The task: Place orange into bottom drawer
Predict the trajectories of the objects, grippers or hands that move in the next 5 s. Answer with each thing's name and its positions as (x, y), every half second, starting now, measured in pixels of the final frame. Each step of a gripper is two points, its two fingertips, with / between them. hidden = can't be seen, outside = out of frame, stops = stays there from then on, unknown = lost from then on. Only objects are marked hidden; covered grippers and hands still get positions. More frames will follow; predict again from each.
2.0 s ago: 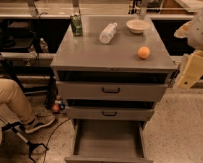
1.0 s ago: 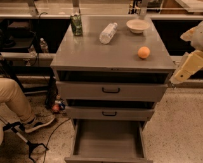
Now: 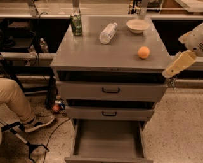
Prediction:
orange: (144, 53) (144, 53) (144, 53) (144, 53) (144, 53) (144, 53) (144, 53) (143, 53) (143, 52) (145, 51) (152, 49)
robot gripper: (164, 75)/(179, 39) (159, 66)/(176, 38) (151, 61)/(172, 39) (145, 59)/(166, 39) (142, 59)/(164, 39) (140, 59)/(162, 40) (136, 59)/(159, 40) (138, 57)/(150, 46) (138, 55)/(146, 48) (141, 54)/(148, 47) (148, 52)/(155, 45)

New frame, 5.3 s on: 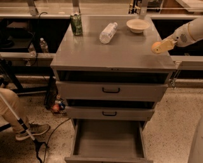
orange: (157, 48) (160, 55) (163, 61) (157, 89) (153, 103) (149, 106) (140, 117) (129, 126) (125, 129) (121, 130) (118, 132)
robot gripper: (154, 51)/(160, 44) (156, 59)/(162, 50) (159, 67)/(165, 55) (154, 95)/(158, 83) (150, 110)/(153, 96) (147, 112)/(150, 99) (137, 123)/(141, 111) (127, 132)/(130, 121) (123, 135)/(127, 124) (119, 135)/(123, 125) (116, 136)/(120, 127)

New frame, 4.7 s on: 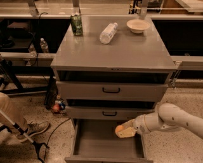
orange: (120, 130) (118, 133) (115, 135) (112, 137) (107, 137) (104, 138) (103, 137) (101, 136) (99, 135) (97, 136) (96, 136)
robot gripper: (117, 135)/(122, 125) (115, 137)/(119, 128) (112, 140)/(117, 131) (109, 141)/(114, 133) (105, 140)/(109, 133) (102, 141)/(106, 134) (101, 140)/(106, 133) (99, 140)/(103, 132) (97, 139)/(101, 131) (95, 140)/(99, 131) (94, 140)/(98, 131)

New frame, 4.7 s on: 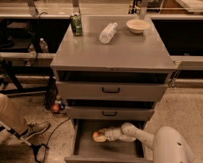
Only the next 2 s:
orange: (96, 135) (95, 136) (94, 137) (92, 139) (91, 140)
robot gripper: (95, 139)/(98, 131) (93, 140)/(97, 131) (93, 141)/(99, 130) (94, 143)/(101, 129) (94, 145)/(103, 127)

